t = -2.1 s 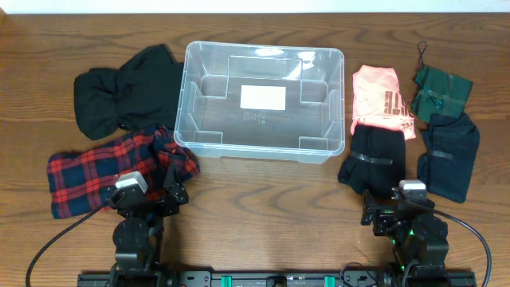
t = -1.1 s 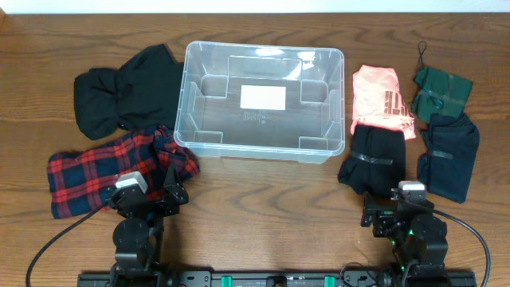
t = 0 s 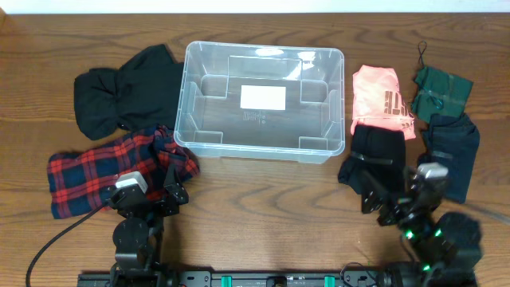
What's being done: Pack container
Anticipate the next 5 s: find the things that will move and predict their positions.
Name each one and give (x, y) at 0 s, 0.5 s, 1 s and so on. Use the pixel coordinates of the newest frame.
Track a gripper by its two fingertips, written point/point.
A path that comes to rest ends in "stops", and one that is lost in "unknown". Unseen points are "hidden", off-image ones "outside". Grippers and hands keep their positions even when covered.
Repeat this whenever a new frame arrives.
small black taped garment: (375, 160) (375, 160) (374, 160) (373, 160) (371, 168) (303, 102) (230, 98) (229, 112) (234, 112) stops
navy taped garment: (449, 157) (449, 157) (449, 157) (449, 157) (449, 157) (449, 157) (449, 157) (449, 157) (449, 157) (448, 155) (431, 130)
robot's right gripper: (364, 171)/(403, 170) (385, 103)/(427, 110) (391, 137)/(421, 153) (377, 146)/(392, 154) (382, 151)/(386, 153) (302, 73)/(306, 72) (231, 78)/(234, 80) (229, 92)/(255, 99) (396, 69)/(434, 84) (477, 137)/(499, 167) (453, 156)/(468, 174)

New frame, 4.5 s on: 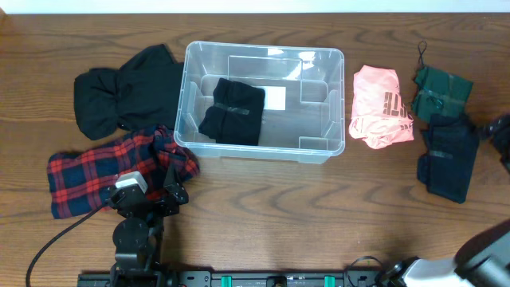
navy taped garment: (449, 157) (432, 132) (414, 106) (397, 81) (291, 86) (282, 110) (288, 109) stops
green taped garment: (442, 100) (442, 100) (442, 100) (442, 100) (442, 100) (442, 100) (442, 100) (442, 100) (434, 85) (426, 70) (366, 69)
robot's right gripper: (479, 132)/(502, 163) (454, 156)/(470, 176) (461, 158)/(462, 159) (411, 88)/(412, 88) (298, 86)/(299, 87) (281, 98)/(302, 112) (400, 60)/(433, 72) (462, 103)/(485, 127) (443, 112)/(453, 126) (456, 109)/(457, 111) (369, 79)/(371, 80)

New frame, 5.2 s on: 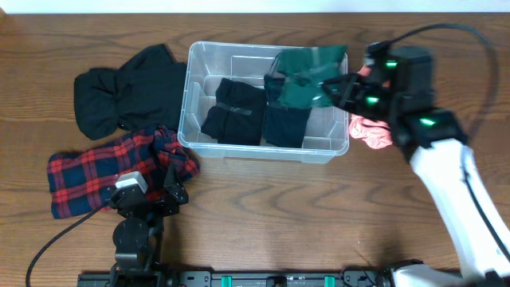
green taped garment: (311, 76) (298, 104) (304, 112) stops
pink printed shirt: (380, 106) (380, 106) (380, 106) (380, 106) (379, 111) (384, 96) (309, 76) (236, 91) (224, 100) stops
robot's right gripper: (324, 84)/(326, 85) (307, 109)/(319, 116) (397, 78)/(423, 93) (413, 102)/(435, 119) (382, 105)/(394, 113) (402, 104)/(405, 106) (321, 75)/(323, 76) (231, 88)/(232, 89) (237, 99)/(263, 109) (356, 73)/(395, 76) (405, 93)/(443, 110)

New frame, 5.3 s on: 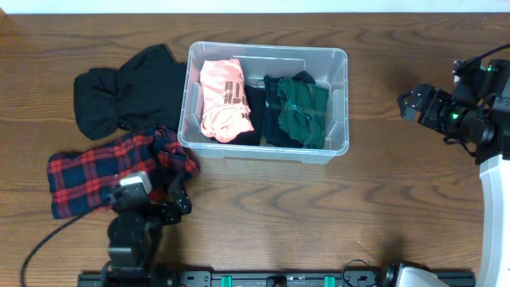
red plaid shirt: (120, 171) (120, 171) (120, 171) (120, 171) (124, 169) (115, 163) (149, 111) (213, 73) (273, 63) (290, 78) (276, 101)
robot's left gripper: (142, 173)/(182, 169) (104, 153)/(151, 137) (45, 191)/(60, 150) (65, 208)/(62, 172) (76, 182)/(77, 171) (67, 167)/(67, 166) (124, 95)/(125, 95) (254, 39)/(256, 39) (295, 2)/(296, 1) (278, 76)/(280, 76) (227, 113)/(250, 83)

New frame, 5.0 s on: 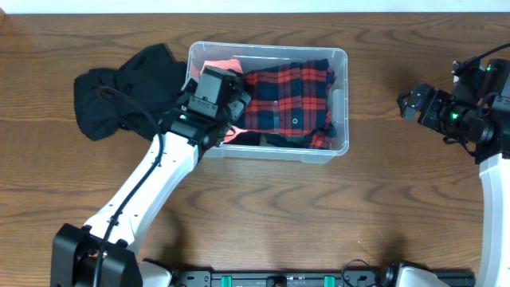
large black garment: (132, 94) (132, 94) (132, 94) (132, 94) (132, 94) (132, 94) (132, 94) (130, 96) (122, 101) (115, 106) (165, 96)
robot's left gripper: (230, 113)/(250, 85) (218, 57)/(241, 53) (231, 100)/(251, 99) (261, 46)/(289, 52) (291, 97)/(313, 105) (238, 45)/(280, 44) (68, 98)/(90, 65) (71, 122)/(85, 94) (83, 109)/(93, 91) (101, 99)/(102, 97) (110, 57)/(112, 56)

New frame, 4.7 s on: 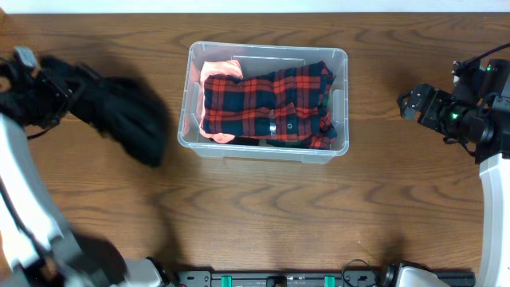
red plaid shirt: (270, 104) (270, 104) (270, 104) (270, 104) (270, 104) (270, 104) (270, 106) (270, 106) (269, 108) (263, 115) (263, 115)
large black garment: (112, 108) (211, 85) (311, 61) (305, 82) (285, 91) (282, 92) (281, 95) (280, 96) (280, 99) (276, 107) (276, 107)
clear plastic bin: (265, 101) (265, 101) (265, 101) (265, 101) (265, 101) (265, 101) (265, 101) (265, 101) (263, 103) (258, 110) (258, 110)
robot's left gripper: (79, 72)/(80, 70) (178, 59)/(180, 59) (316, 17)/(318, 18) (278, 62)/(279, 62) (240, 79)/(251, 78) (225, 45)/(253, 46) (254, 88)/(270, 93) (284, 41)/(305, 51) (295, 70)/(313, 78) (292, 73)/(310, 81) (290, 62)/(310, 70)

